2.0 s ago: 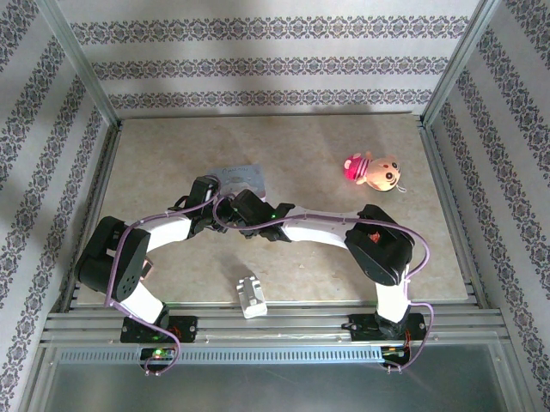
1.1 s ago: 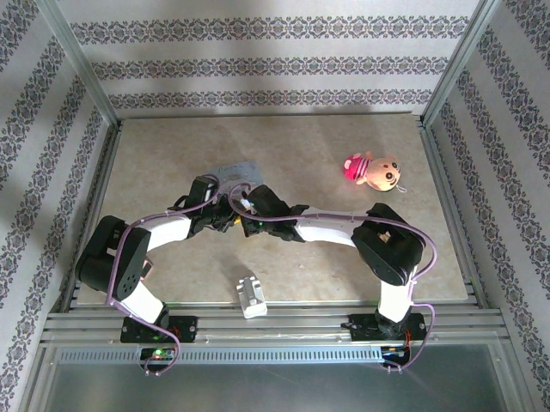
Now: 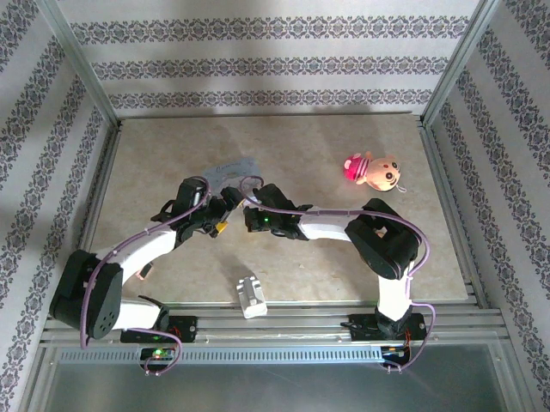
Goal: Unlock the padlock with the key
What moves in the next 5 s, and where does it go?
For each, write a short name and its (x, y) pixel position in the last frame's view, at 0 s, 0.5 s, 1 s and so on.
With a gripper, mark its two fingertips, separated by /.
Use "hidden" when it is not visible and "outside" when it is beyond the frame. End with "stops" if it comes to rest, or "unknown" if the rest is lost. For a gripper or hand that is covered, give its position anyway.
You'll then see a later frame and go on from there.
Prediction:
robot's left gripper: (227, 221)/(243, 200) (216, 218)/(234, 198) (203, 203)/(224, 185) (191, 195)/(217, 183) (190, 196)/(217, 186) (190, 196)/(217, 186) (190, 197)/(217, 186) (191, 197)/(217, 186) (191, 197)/(217, 186) (191, 198)/(217, 186) (198, 197)/(220, 187)
robot's right gripper: (248, 219)/(249, 219) (248, 220)/(252, 220) (247, 214)/(256, 214) (239, 212)/(255, 213) (239, 214)/(257, 213) (239, 215)/(254, 214) (243, 215)/(251, 215) stops

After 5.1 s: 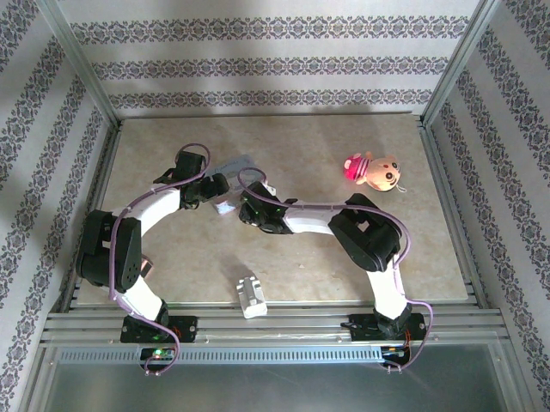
robot's left gripper: (198, 197)/(222, 187) (205, 199)/(225, 192) (208, 198)/(222, 194) (208, 198)/(222, 193) (210, 197)/(220, 193) (213, 194)/(221, 191) (213, 192)/(220, 189) (215, 189)/(222, 187) (201, 191)/(225, 180) (207, 208)/(229, 199) (216, 201)/(228, 196)
robot's right gripper: (245, 213)/(251, 216) (247, 219)/(253, 221) (249, 216)/(255, 219) (249, 210)/(255, 213) (250, 209)/(256, 212) (252, 211)/(257, 214) (252, 206)/(257, 209) (255, 205)/(259, 208) (252, 208)/(256, 211) (251, 210)/(255, 212) (257, 213)/(261, 215)

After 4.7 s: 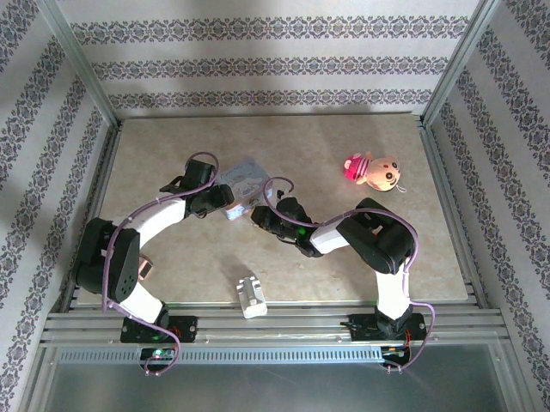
light blue tin box: (244, 188) (245, 187) (246, 185) (249, 185) (253, 186) (257, 186) (259, 186) (264, 184) (273, 180) (279, 179) (279, 179)
small black padlock: (253, 207) (255, 207) (256, 207) (260, 207) (266, 207) (275, 208) (292, 208) (302, 209) hidden hidden hidden
small silver key: (253, 219) (254, 217) (255, 215) (260, 214) (267, 215) (277, 216) (295, 216) (306, 216) hidden hidden (319, 239)
robot's left gripper: (212, 205)/(228, 199) (216, 200)/(228, 195) (217, 198)/(227, 194) (218, 197)/(227, 194) (208, 209)/(218, 205) (201, 203)/(222, 191) (222, 204)/(246, 192) (236, 192)/(257, 181) (244, 174)/(260, 163) (252, 165)/(267, 154) (218, 176)/(234, 159)
robot's right gripper: (253, 213)/(257, 215) (258, 212)/(262, 214) (259, 206)/(263, 209) (261, 204)/(264, 207) (277, 203)/(280, 207) (281, 206)/(284, 210) (296, 201)/(301, 204) (315, 211)/(321, 213) (315, 223)/(322, 224) (317, 227)/(323, 228) (316, 229)/(322, 230)

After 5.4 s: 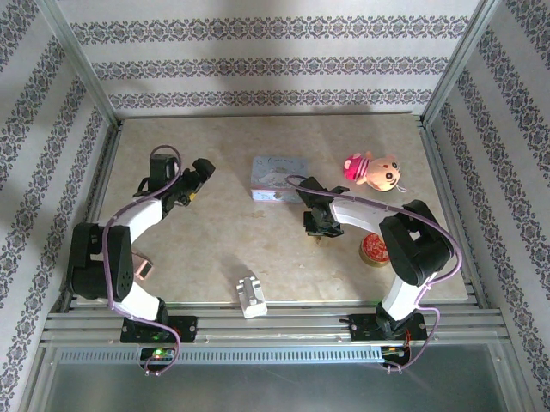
small silver key: (318, 239) (310, 241) (304, 242) stops
robot's left gripper: (197, 188)/(212, 169) (186, 189)/(201, 169) (180, 188)/(195, 168) (164, 189)/(179, 168) (152, 194)/(174, 179) (140, 197)/(168, 187) (147, 198)/(176, 193) (162, 198)/(189, 199) (170, 188)/(197, 192) stops
robot's right gripper: (315, 231)/(322, 231) (305, 234)/(317, 233) (295, 236)/(311, 234) (310, 218)/(332, 218) (360, 213)/(393, 222) (375, 206)/(408, 217) (375, 206)/(408, 214) (380, 202)/(412, 211) (369, 203)/(400, 207) (366, 195)/(395, 199) (356, 183)/(385, 183)

